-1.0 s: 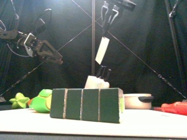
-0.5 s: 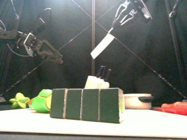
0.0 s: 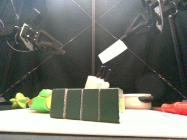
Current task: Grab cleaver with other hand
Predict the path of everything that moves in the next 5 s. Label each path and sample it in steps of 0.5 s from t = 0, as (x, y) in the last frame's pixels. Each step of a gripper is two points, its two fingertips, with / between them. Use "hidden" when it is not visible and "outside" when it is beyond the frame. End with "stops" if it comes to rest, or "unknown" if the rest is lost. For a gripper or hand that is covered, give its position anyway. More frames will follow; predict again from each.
white cleaver with black handle: (114, 50) (110, 46) (106, 45) (107, 46) (107, 49) (107, 51) (107, 49) (107, 49) (107, 49) stops
robot's left gripper: (64, 50)/(62, 45) (69, 38)/(63, 31) (80, 43)/(77, 36) (81, 43)/(78, 36) (88, 46)/(88, 39) (92, 57)/(93, 52) (93, 53)/(92, 50) (93, 53)/(93, 51) (93, 53)/(93, 51) stops
robot's right gripper: (129, 27)/(131, 32) (130, 25)/(129, 29) (127, 24)/(126, 28) (128, 26)/(127, 32) (127, 28)/(127, 34) (126, 29)/(126, 35) (126, 26)/(126, 32) (126, 26)/(126, 32) (127, 27)/(126, 33) (123, 23)/(125, 40) (121, 14)/(124, 32)

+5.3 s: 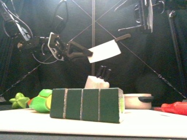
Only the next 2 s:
robot's right gripper: (119, 7)/(122, 26) (122, 4)/(126, 21) outside/(138, 16) (141, 23)/(149, 36) (135, 17)/(135, 31)

